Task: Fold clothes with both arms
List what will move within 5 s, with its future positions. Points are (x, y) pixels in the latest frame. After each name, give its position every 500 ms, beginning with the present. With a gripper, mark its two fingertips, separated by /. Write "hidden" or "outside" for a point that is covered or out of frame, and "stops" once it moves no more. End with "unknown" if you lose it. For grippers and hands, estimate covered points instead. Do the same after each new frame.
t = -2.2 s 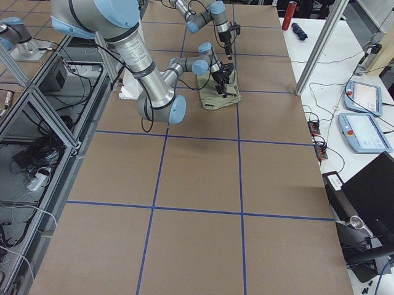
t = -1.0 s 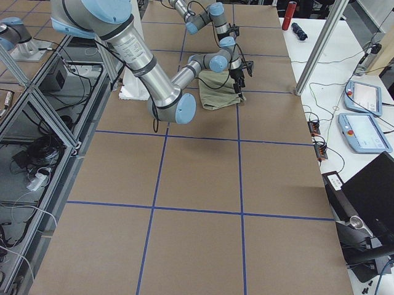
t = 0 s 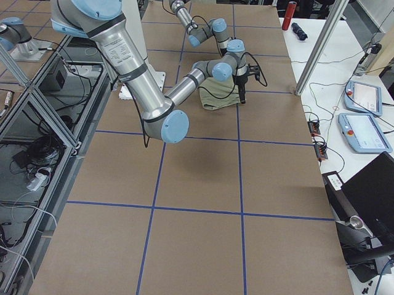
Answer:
robot's left gripper: (232, 70)/(234, 74) (230, 73)/(232, 75) (230, 72)/(231, 75) (229, 70)/(230, 74) (226, 73)/(227, 76) (225, 74)/(225, 76) (227, 73)/(227, 73) (231, 69)/(231, 69) (233, 65)/(233, 66) (232, 58)/(231, 63) (231, 34)/(227, 40)
robot's right gripper: (243, 93)/(243, 103) (243, 93)/(243, 104) (243, 94)/(243, 104) (242, 94)/(243, 105) (242, 95)/(242, 105) (242, 95)/(242, 105) (242, 94)/(242, 105) (242, 95)/(242, 105) (243, 95)/(244, 106) (248, 101)/(250, 113) (259, 128)/(265, 142)

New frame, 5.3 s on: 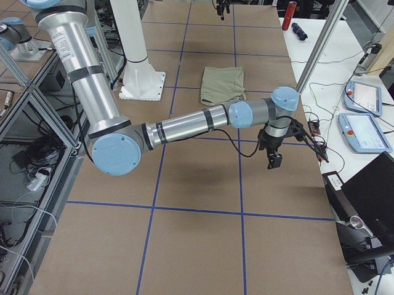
robot's left gripper: (228, 15)/(223, 21) (224, 0)/(221, 7) outside/(218, 1) outside stops
robot's right gripper: (261, 151)/(269, 168) (239, 179)/(246, 200) (229, 186)/(233, 208) (222, 184)/(226, 206) (221, 182)/(225, 204) (222, 177)/(225, 199) stops

